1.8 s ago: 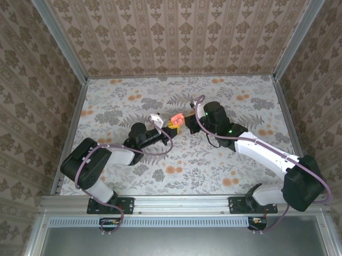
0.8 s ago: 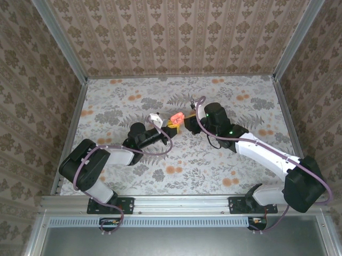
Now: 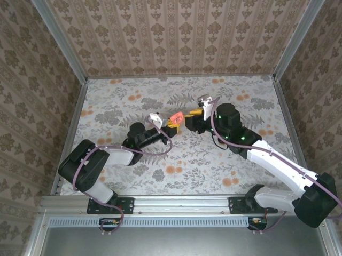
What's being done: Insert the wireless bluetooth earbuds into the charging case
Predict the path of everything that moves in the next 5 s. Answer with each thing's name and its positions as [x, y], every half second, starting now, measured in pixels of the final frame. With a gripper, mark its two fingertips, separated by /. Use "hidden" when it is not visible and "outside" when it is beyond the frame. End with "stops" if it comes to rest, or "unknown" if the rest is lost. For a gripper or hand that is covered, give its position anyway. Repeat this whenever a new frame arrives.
orange charging case: [177, 118] [177, 118] [177, 118] [177, 118] [177, 118] [176, 118] [176, 118] [177, 119] [179, 120] [179, 125] [180, 130]
robot's left gripper: [178, 122]/[179, 124] [178, 122]/[179, 124] [178, 122]/[179, 124] [178, 122]/[179, 124] [177, 122]/[179, 124] [177, 122]/[179, 124] [177, 123]/[179, 125] [177, 123]/[179, 125] [178, 124]/[180, 127] [178, 129]/[180, 131] [180, 133]/[181, 136]
robot's right gripper: [184, 117]/[190, 113] [186, 114]/[191, 114] [183, 119]/[187, 119] [182, 116]/[185, 117] [181, 116]/[184, 117] [180, 117]/[182, 117] [178, 118]/[181, 119] [178, 117]/[181, 117] [187, 118]/[193, 115] [195, 121]/[203, 117] [196, 124]/[205, 117]

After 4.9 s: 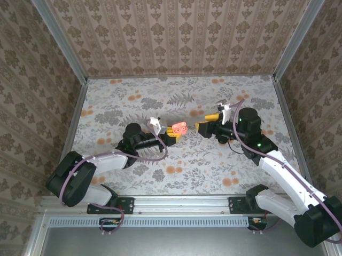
orange charging case: [180, 129] [181, 132] [182, 134] [183, 136] [184, 137] [184, 139] [184, 139] [184, 139] [184, 139] [187, 141] [193, 140]
robot's left gripper: [180, 132]/[181, 135] [180, 136]/[181, 138] [181, 138]/[182, 141] [183, 139]/[183, 142] [184, 140]/[184, 143] [184, 140]/[184, 143] [184, 140]/[184, 143] [184, 140]/[184, 143] [184, 140]/[184, 144] [182, 132]/[185, 146] [172, 124]/[180, 139]
robot's right gripper: [196, 123]/[205, 117] [195, 131]/[203, 119] [195, 141]/[201, 125] [190, 142]/[193, 126] [187, 147]/[186, 133] [194, 149]/[192, 135] [194, 144]/[194, 132] [188, 145]/[187, 136] [187, 142]/[186, 138] [188, 144]/[187, 140] [195, 142]/[195, 139]

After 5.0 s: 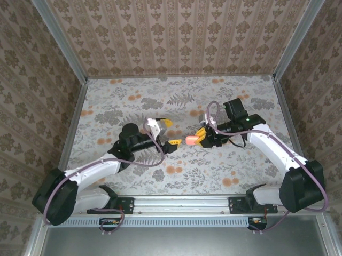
orange charging case: [192, 140] [195, 139] [194, 138] [197, 139] [200, 140] [204, 141] stops
robot's left gripper: [173, 124]/[181, 140] [150, 121]/[167, 130] [147, 123]/[164, 130] [146, 123]/[163, 129] [151, 122]/[166, 129] [152, 123]/[167, 129] [154, 120]/[169, 127] [155, 119]/[170, 126] [152, 119]/[168, 126] [113, 110]/[133, 112] [97, 131]/[117, 128]
robot's right gripper: [195, 142]/[195, 139] [197, 141]/[198, 138] [195, 138]/[197, 138] [198, 140]/[201, 140] [205, 139]/[207, 139] [205, 141]/[207, 141] [205, 140]/[210, 140] [206, 140]/[212, 140] [206, 131]/[213, 131] [214, 119]/[232, 115] [224, 120]/[242, 119]

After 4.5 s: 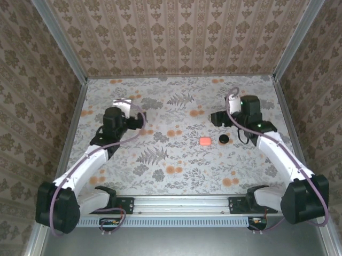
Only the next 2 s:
robot's left gripper: [123, 109]/[142, 112] [97, 132]/[117, 130] [103, 127]/[122, 127] [98, 122]/[117, 120] [99, 122]/[117, 120]
robot's right gripper: [213, 115]/[227, 111] [224, 120]/[243, 119] [222, 120]/[241, 117] [227, 118]/[245, 117] [227, 119]/[245, 119]

